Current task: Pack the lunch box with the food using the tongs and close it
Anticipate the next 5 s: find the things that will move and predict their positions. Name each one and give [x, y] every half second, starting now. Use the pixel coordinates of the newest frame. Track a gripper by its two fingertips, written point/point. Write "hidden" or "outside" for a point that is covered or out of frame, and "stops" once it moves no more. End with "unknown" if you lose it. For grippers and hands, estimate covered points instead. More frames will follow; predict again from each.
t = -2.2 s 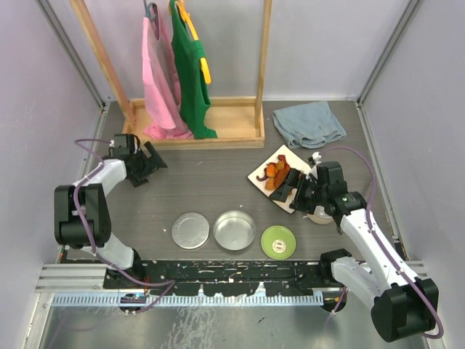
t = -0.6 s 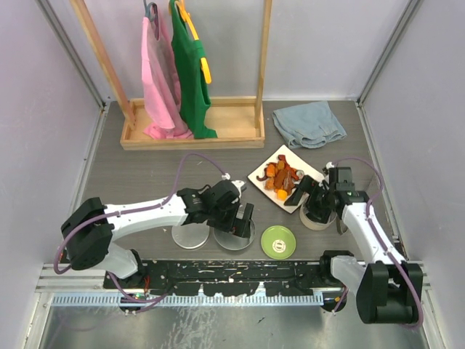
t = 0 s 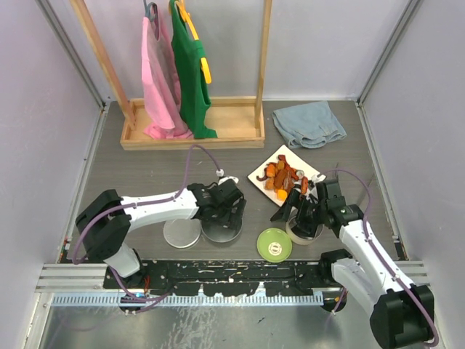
round silver lid: [182, 230] [169, 232] [164, 233] stops
large steel lunch box bowl: [222, 224] [205, 214] [199, 210] stops
small steel lunch box bowl: [304, 227] [274, 231] [246, 226] [237, 222] stops
round green lid: [275, 245] [251, 256] [239, 261] [237, 261] [234, 260] [223, 256] [198, 247] stops
robot's left gripper: [211, 219]/[236, 226] [186, 208]/[211, 211] [166, 198]/[192, 195] [219, 245]/[240, 257] [254, 275]/[274, 293] [239, 265]/[261, 280] [216, 247]/[240, 260] [217, 215]/[239, 225] [158, 192]/[182, 186] [147, 201]/[173, 196] [146, 203]/[172, 200]
robot's right gripper: [272, 219]/[289, 231] [243, 231]/[262, 238] [207, 204]/[226, 208] [280, 180]/[302, 192] [310, 186]/[333, 201] [309, 187]/[332, 202] [305, 191]/[328, 205] [337, 194]/[357, 214] [342, 196]/[362, 214] [329, 187]/[349, 202] [343, 186]/[365, 202]

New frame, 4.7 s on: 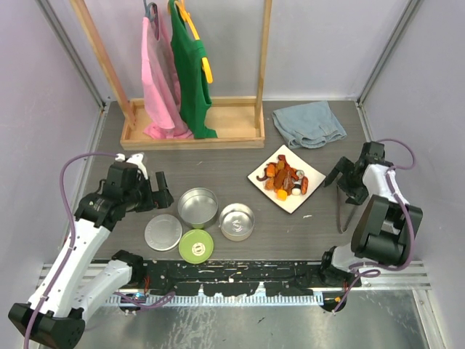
metal tongs: [349, 198] [349, 198] [340, 193] [341, 191] [337, 189] [334, 186] [333, 186] [334, 186] [334, 179] [324, 178] [313, 182]
robot's left gripper: [147, 202]/[173, 199] [144, 203]/[170, 199] [143, 203]/[169, 199] [144, 203]/[169, 199] [143, 203]/[169, 199] [143, 203]/[169, 199] [143, 203]/[169, 199] [143, 203]/[169, 199] [143, 204]/[169, 199] [142, 203]/[168, 199] [134, 202]/[161, 196]
robot's right gripper: [327, 186]/[346, 201] [337, 196]/[358, 212] [326, 193]/[345, 209] [328, 193]/[347, 206] [321, 194]/[342, 203] [321, 193]/[342, 203] [322, 192]/[341, 203] [325, 192]/[340, 200] [332, 178]/[346, 187] [321, 176]/[335, 183] [306, 188]/[321, 192]

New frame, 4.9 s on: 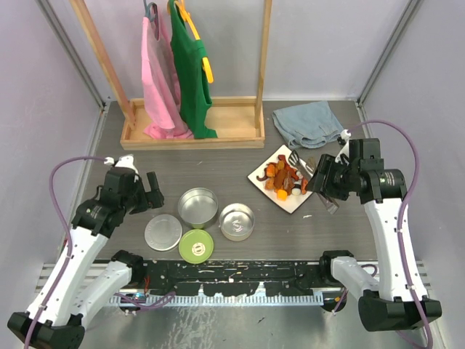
metal tongs: [314, 180] [305, 195] [294, 191] [293, 191] [292, 192] [294, 193] [293, 192] [291, 191] [282, 191] [250, 198] [220, 211]
reddish-brown sausage: [304, 185] hidden hidden hidden hidden hidden hidden hidden [264, 176] [225, 188] [197, 209]
robot's right gripper: [306, 187]/[321, 192] [300, 205]/[314, 207] [289, 201]/[302, 202] [286, 198]/[298, 200] [283, 199]/[295, 201] [287, 198]/[295, 200] [289, 198]/[297, 199] [291, 198]/[299, 199] [279, 198]/[286, 199] [243, 211]/[249, 209] [221, 223]/[228, 220]

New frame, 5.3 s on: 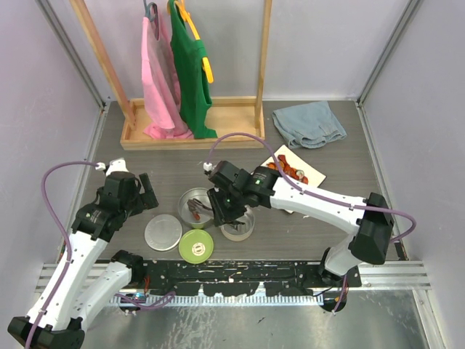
metal tongs: [217, 213] [218, 208] [246, 202] [280, 196] [280, 198] [281, 197] [282, 198] [281, 198] [268, 197] [243, 204] [222, 215]
orange fried chicken piece: hidden hidden hidden [270, 183] [270, 183] [270, 183] [270, 183] [265, 181] [246, 180] [215, 189] [198, 207]
robot's right gripper: [216, 225]/[223, 222] [216, 218]/[226, 213] [267, 194]/[279, 193] [277, 204]/[290, 203] [277, 205]/[290, 204] [278, 205]/[288, 204] [280, 206]/[290, 205] [281, 206]/[290, 205] [268, 202]/[276, 202] [236, 217]/[244, 214] [221, 225]/[229, 222]

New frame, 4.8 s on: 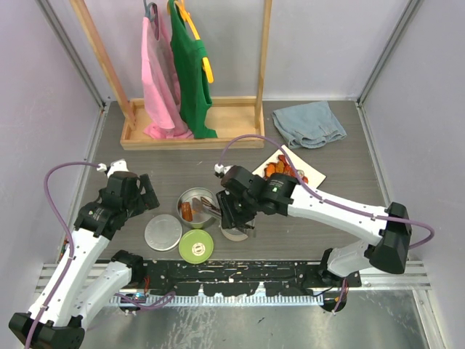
metal tongs: [223, 215] [218, 213] [246, 207] [282, 200] [298, 199] [298, 199] [298, 197] [297, 193] stops
robot's right gripper: [224, 225]/[232, 222] [218, 225]/[228, 220] [230, 210]/[243, 205] [282, 199]/[296, 199] [295, 208]/[307, 209] [295, 212]/[306, 212] [296, 207]/[307, 207] [296, 201]/[307, 202] [294, 200]/[306, 200] [295, 200]/[302, 200] [294, 202]/[302, 202]

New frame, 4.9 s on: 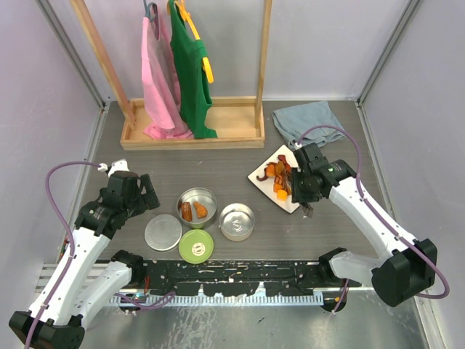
metal tongs: [296, 193] [294, 191] [292, 189] [273, 188] [256, 195] [240, 203] [231, 207] [232, 206] [225, 214] [226, 209] [225, 214]
long brown meat piece: [285, 176] [279, 172] [274, 167] [246, 166] [229, 177] [215, 190] [206, 199] [206, 203] stops
robot's right gripper: [294, 201]/[302, 201] [296, 199]/[303, 199] [292, 196]/[298, 197] [268, 194]/[272, 195] [238, 218]/[243, 217] [232, 217]/[237, 215] [230, 218]/[238, 215] [232, 214]/[239, 212] [225, 225]/[232, 222] [225, 219]/[233, 216] [224, 224]/[231, 221]

